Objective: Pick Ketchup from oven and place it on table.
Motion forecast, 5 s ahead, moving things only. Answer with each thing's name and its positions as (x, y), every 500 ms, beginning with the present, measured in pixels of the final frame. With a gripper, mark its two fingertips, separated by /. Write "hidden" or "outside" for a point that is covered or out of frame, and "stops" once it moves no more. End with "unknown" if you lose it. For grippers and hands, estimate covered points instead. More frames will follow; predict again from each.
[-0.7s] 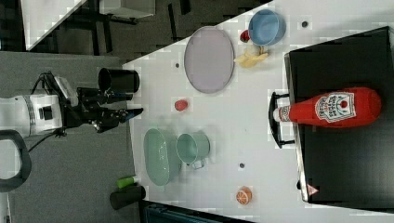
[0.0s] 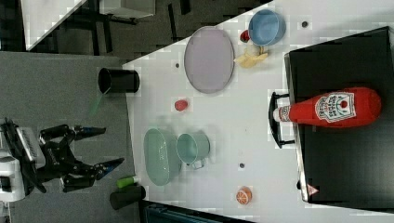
red ketchup bottle: (332, 108) (332, 108) (332, 108) (332, 108) (333, 110) (333, 114) (321, 119) (271, 108) (174, 76) (168, 92) (167, 108)
black robot gripper: (106, 130)/(124, 160) (169, 106)/(188, 142) (231, 91)/(246, 131) (291, 88)/(297, 130) (326, 90)/(329, 131) (330, 96)/(335, 135) (317, 101)/(323, 138) (267, 91)/(275, 125) (170, 63)/(183, 92) (165, 82)/(179, 105) (164, 101)/(178, 117)

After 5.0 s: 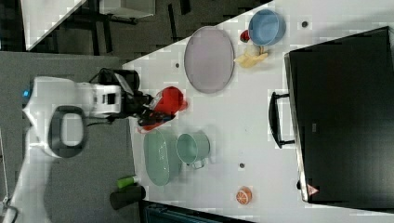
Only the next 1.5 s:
red ketchup bottle: (164, 107) (202, 121) (224, 126) (239, 128)
black robot gripper: (161, 100)/(175, 116) (200, 113)/(213, 129) (217, 115)/(229, 132) (224, 113)/(236, 131)

